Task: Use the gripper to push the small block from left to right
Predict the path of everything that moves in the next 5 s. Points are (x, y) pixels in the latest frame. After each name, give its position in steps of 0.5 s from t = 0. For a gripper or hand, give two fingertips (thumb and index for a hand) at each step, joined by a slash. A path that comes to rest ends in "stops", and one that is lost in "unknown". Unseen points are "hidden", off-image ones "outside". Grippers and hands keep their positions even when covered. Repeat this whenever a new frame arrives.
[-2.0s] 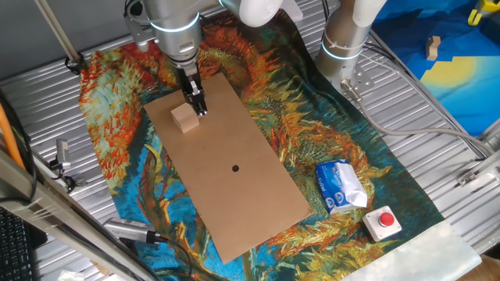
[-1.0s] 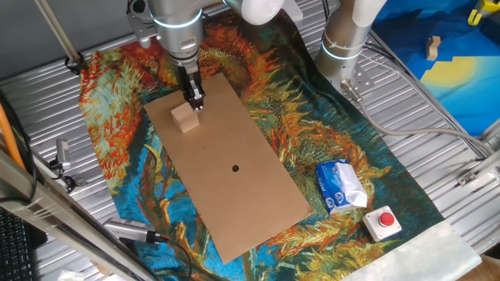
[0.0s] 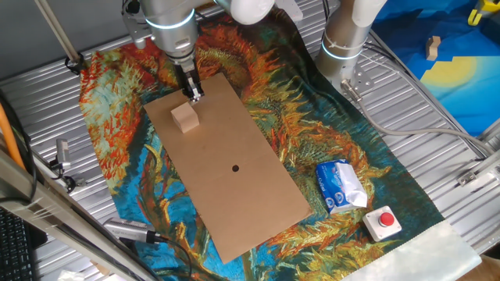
small wooden cube: (432, 51) (432, 51) (432, 51) (432, 51) (432, 51) (434, 49) (438, 43) stops
small wooden cube: (433, 47) (433, 47) (433, 47) (433, 47) (433, 47) (440, 47) (460, 49) (467, 49) stops
small wooden cube: (434, 42) (434, 42) (434, 42) (434, 42) (434, 42) (440, 49) (456, 66) (462, 73) stops
robot gripper: (194, 102)/(198, 100) (191, 89)/(196, 86) (183, 90)/(188, 88) (182, 93)/(187, 91) (180, 96)/(185, 93) stops
human hand: outside outside outside outside outside (462, 30)/(437, 32) (454, 39)/(439, 37) outside outside outside outside

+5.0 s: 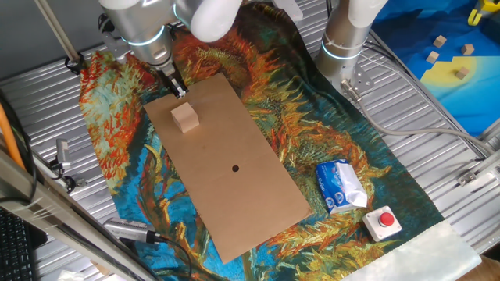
large wooden cube: (185, 118) (185, 118) (185, 118) (185, 118) (185, 118) (185, 118) (185, 118) (187, 121) (189, 127) (194, 138) (200, 148)
robot gripper: (180, 98)/(185, 96) (180, 98)/(185, 95) (180, 100)/(184, 98) (180, 102)/(184, 99) (180, 103)/(184, 101) (180, 103)/(184, 101) (180, 104)/(184, 102) (181, 109)/(185, 107) (181, 118)/(186, 115) (184, 130)/(188, 128) (186, 144)/(191, 141)

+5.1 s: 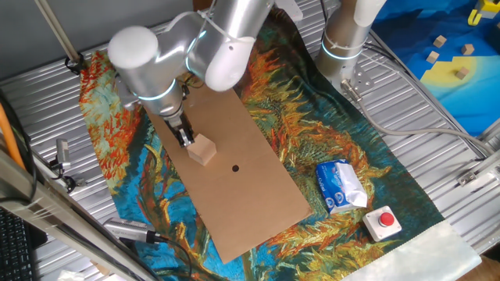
large wooden cube: (202, 149) (202, 150) (202, 150) (203, 151) (205, 153) (206, 154) (206, 155) (206, 155) (207, 155) (208, 157) (209, 158)
robot gripper: (187, 146)/(191, 144) (189, 144)/(194, 142) (191, 139)/(196, 137) (193, 142)/(198, 140) (195, 144)/(199, 142) (196, 141)/(200, 139) (196, 140)/(201, 137) (196, 142)/(201, 140) (194, 145)/(199, 143) (189, 154)/(194, 151) (186, 159)/(191, 156)

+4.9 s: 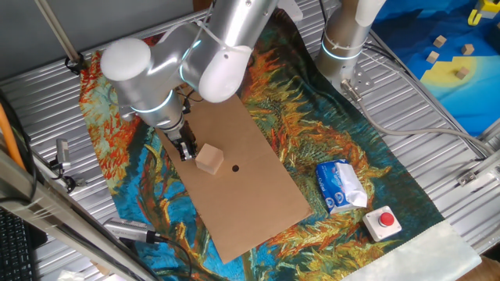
robot gripper: (186, 160)/(191, 158) (188, 154)/(193, 151) (185, 150)/(189, 148) (170, 148)/(174, 146) (156, 145)/(161, 143) stops

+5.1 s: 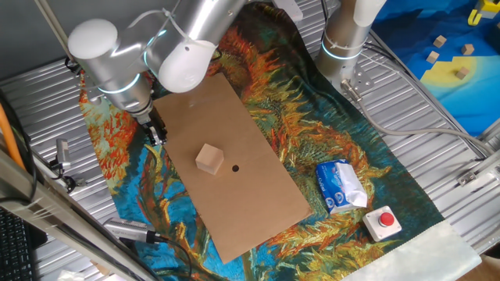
robot gripper: (157, 144)/(162, 142) (160, 143)/(165, 140) (161, 142)/(166, 140) (165, 141)/(170, 139) (178, 137)/(183, 135) (192, 133)/(196, 131) (202, 131)/(206, 129) (197, 139)/(202, 137) (193, 147)/(198, 144) (196, 149)/(200, 147) (202, 151)/(207, 149)

